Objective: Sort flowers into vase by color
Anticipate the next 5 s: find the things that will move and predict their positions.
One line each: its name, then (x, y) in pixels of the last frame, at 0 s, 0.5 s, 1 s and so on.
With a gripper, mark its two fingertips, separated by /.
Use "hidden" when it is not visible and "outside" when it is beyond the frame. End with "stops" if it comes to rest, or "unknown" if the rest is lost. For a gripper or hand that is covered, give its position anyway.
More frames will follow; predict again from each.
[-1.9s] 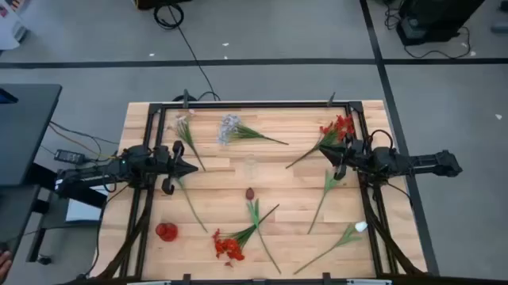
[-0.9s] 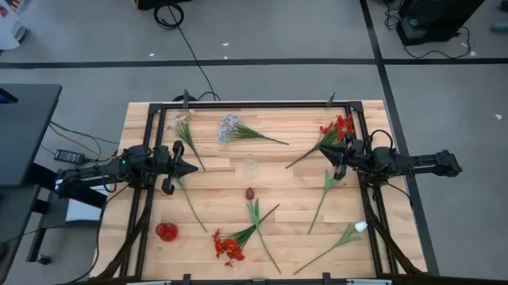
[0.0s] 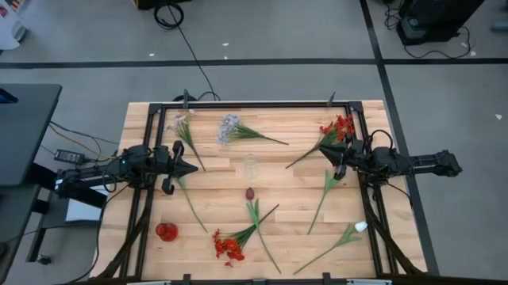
white tulip: (187, 194) (187, 194) (187, 194) (187, 194) (187, 194) (187, 194) (187, 194) (187, 194) (192, 188) (205, 140) (217, 118)
robot's left gripper: (198, 170)/(198, 171) (199, 159)/(199, 159) (199, 150)/(199, 151) (203, 158)/(203, 158) (193, 168)/(193, 168) (182, 183)/(183, 183) (175, 185)/(182, 184) (178, 188)/(183, 187) (194, 175)/(194, 175) (209, 131)/(209, 131) (220, 114)/(221, 114)
robot's right gripper: (319, 148)/(320, 145) (319, 148)/(320, 145) (325, 138)/(326, 136) (326, 132)/(326, 132) (317, 138)/(317, 139) (313, 141)/(313, 143) (311, 142)/(312, 147) (311, 143)/(312, 146) (308, 146)/(308, 147) (306, 148)/(306, 147) (304, 136)/(306, 131)

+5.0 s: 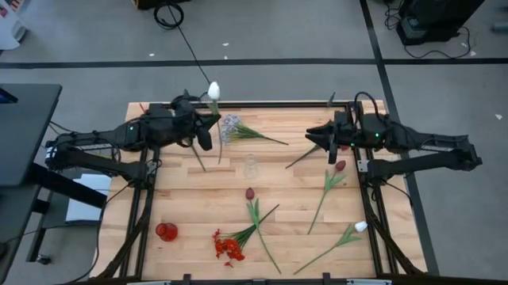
white tulip: (217, 118) (241, 113) (250, 112) (246, 106) (249, 100) (251, 94) (252, 91) (251, 102) (248, 120) (245, 138) (248, 142)
robot's left gripper: (220, 114)/(221, 114) (246, 111)/(246, 111) (252, 109)/(252, 110) (241, 96)/(242, 99) (244, 98)/(247, 106) (260, 96)/(262, 103) (260, 94)/(261, 96) (246, 104)/(246, 105) (251, 138)/(251, 138) (251, 138)/(251, 138) (254, 142)/(254, 145)
robot's right gripper: (304, 136)/(306, 131) (271, 131)/(271, 125) (250, 127)/(251, 121) (253, 112)/(254, 112) (255, 104)/(255, 103) (252, 105)/(252, 105) (251, 104)/(252, 103) (260, 104)/(263, 99) (279, 94)/(284, 88) (279, 101)/(283, 95) (278, 106)/(282, 100)

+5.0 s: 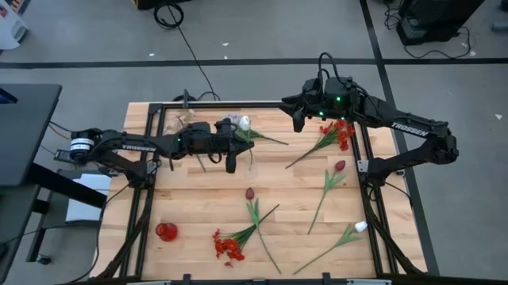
robot's left gripper: (254, 142)/(254, 145) (247, 137)/(250, 148) (242, 111)/(248, 127) (228, 101)/(239, 112) (220, 121)/(232, 130) (211, 129)/(224, 138) (204, 121)/(216, 130) (194, 129)/(208, 134) (191, 150)/(206, 152) (196, 168)/(211, 168) (199, 189)/(214, 186)
robot's right gripper: (278, 106)/(282, 100) (282, 107)/(287, 103) (291, 113)/(297, 110) (295, 124)/(301, 120) (305, 142)/(312, 140) (308, 154)/(316, 154) (302, 159)/(309, 159) (301, 155)/(308, 155) stops

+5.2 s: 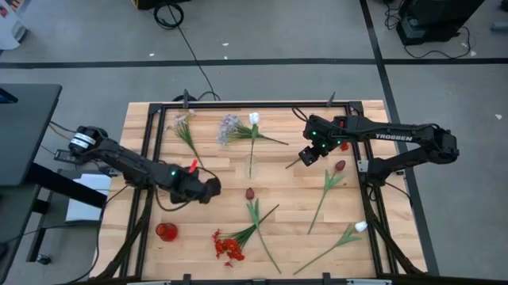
white tulip: (334, 246) (334, 246) (334, 246) (334, 246) (334, 246) (334, 246) (334, 246) (334, 246) (334, 246) (330, 246) (294, 251)
robot's left gripper: (198, 196)/(213, 192) (202, 201)/(217, 201) (207, 199)/(220, 206) (231, 206)/(234, 222) (237, 221)/(232, 240) (238, 216)/(235, 235) (237, 214)/(234, 234) (235, 208)/(235, 227) (234, 208)/(235, 226) (234, 208)/(234, 227) (239, 215)/(234, 237)
robot's right gripper: (304, 159)/(310, 156) (305, 173)/(310, 168) (310, 199)/(317, 197) (310, 230)/(316, 225) (323, 257)/(324, 249) (342, 258)/(340, 248) (347, 246)/(343, 236) (345, 241)/(342, 231) (345, 247)/(342, 239) (338, 247)/(338, 246) (290, 259)/(291, 259)

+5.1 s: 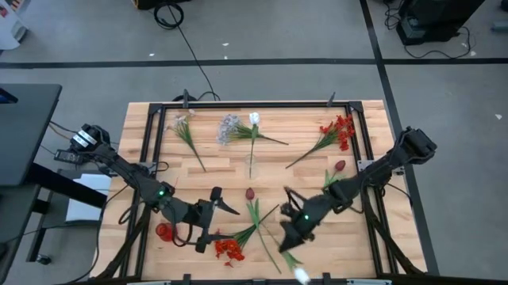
white tulip: (285, 253) (276, 245) (266, 237) (257, 230) (234, 184) (222, 137) (223, 123) (226, 124) (234, 126) (241, 131) (245, 128)
robot's left gripper: (240, 215)/(234, 237) (260, 217)/(256, 233) (264, 213)/(262, 222) (248, 221)/(248, 221) (234, 187)/(234, 187) (226, 141)/(226, 142) (226, 128)/(226, 129) (227, 130)/(227, 130) (236, 127)/(236, 127) (245, 135)/(245, 135) (248, 128)/(249, 133)
robot's right gripper: (280, 253)/(281, 253) (262, 231)/(263, 232) (261, 229)/(261, 230) (254, 213)/(258, 219) (272, 168)/(275, 164) (307, 132)/(310, 123) (329, 135)/(329, 130) (333, 138)/(333, 134) (333, 133)/(333, 129) stops

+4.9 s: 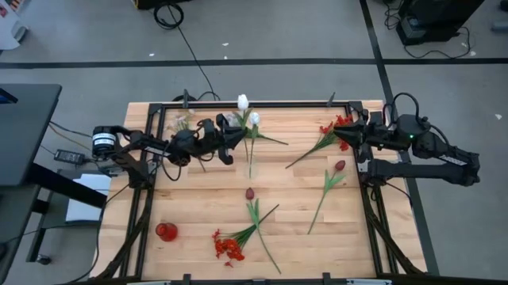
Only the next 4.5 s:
white tulip: (244, 126) (248, 135) (252, 144) stops
red flower bunch: (328, 139) (328, 139) (328, 139) (328, 139) (328, 139) (326, 138) (322, 138) (319, 137) (312, 116) (306, 99)
robot's left gripper: (248, 128)/(248, 131) (246, 129)/(248, 138) (228, 130)/(231, 139) (218, 136)/(222, 143) (215, 131)/(220, 137) (214, 133)/(218, 140) (211, 145)/(214, 148) (213, 148)/(215, 152) (217, 130)/(218, 135) (242, 132)/(244, 142)
robot's right gripper: (332, 132)/(332, 128) (332, 132)/(333, 126) (324, 130)/(326, 126) (320, 134)/(324, 138) (320, 134)/(328, 139) (318, 141)/(327, 148) (320, 146)/(324, 149) (314, 141)/(315, 142) (300, 115)/(301, 115) (296, 119)/(296, 118)

